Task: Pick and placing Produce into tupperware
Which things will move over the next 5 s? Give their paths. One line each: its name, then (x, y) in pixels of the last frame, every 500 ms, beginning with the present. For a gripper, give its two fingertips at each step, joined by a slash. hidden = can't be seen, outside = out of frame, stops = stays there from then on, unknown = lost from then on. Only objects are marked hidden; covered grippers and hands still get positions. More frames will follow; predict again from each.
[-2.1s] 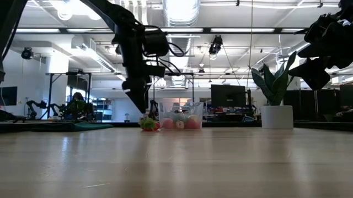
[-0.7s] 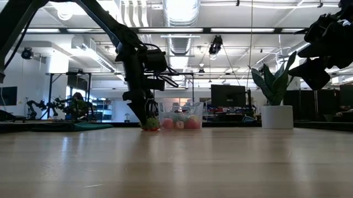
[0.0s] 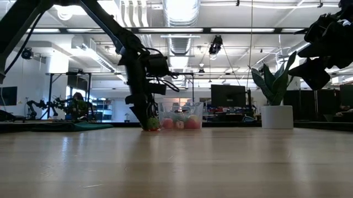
small dark red fruit: (155, 126) (155, 126) (165, 109) (180, 86) hidden hidden hidden hidden hidden hidden hidden
clear plastic produce container: (181, 115) (181, 115) (182, 115) (182, 115) (182, 115) (182, 115) (186, 115) (189, 115) stops
robot's left gripper: (148, 126)/(146, 127) (147, 126)/(145, 128) (154, 111)/(153, 112) (180, 97)/(182, 98) (155, 95)/(161, 94) (144, 109)/(157, 106) (148, 114)/(161, 112) (150, 121)/(163, 119) (156, 126)/(164, 125) stops

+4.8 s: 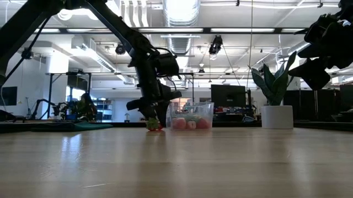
leafy-topped strawberry: (153, 124) (153, 124) (153, 124) (153, 124) (153, 124) (153, 124) (151, 124) (151, 124) (167, 107) (183, 89) (198, 119)
small red berry: (159, 127) (158, 127) (168, 96) hidden hidden hidden hidden hidden hidden hidden hidden
robot's left gripper: (156, 127)/(162, 126) (157, 127)/(161, 126) (162, 105)/(166, 104) (185, 86)/(191, 84) (153, 95)/(155, 92) (146, 108)/(158, 105) (146, 122)/(158, 119) (145, 129)/(158, 127) (148, 127)/(154, 126) (184, 83)/(189, 81) (186, 81)/(195, 77)

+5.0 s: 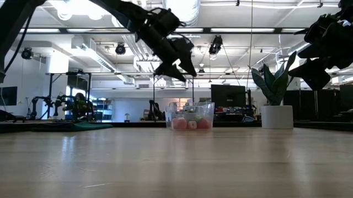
robot's left gripper: (186, 81)/(195, 77) (158, 33)/(163, 22) (148, 6)/outside (120, 28)/(116, 10) (99, 49)/(92, 32) (93, 63)/(86, 48) (94, 67)/(86, 52) (94, 71)/(87, 57) (94, 75)/(87, 62) stops
robot's right gripper: (299, 58)/(289, 74) (299, 58)/(289, 74) (299, 58)/(289, 74) (299, 58)/(289, 74) (299, 58)/(289, 74) (301, 62)/(287, 70) (297, 56)/(282, 61) stops

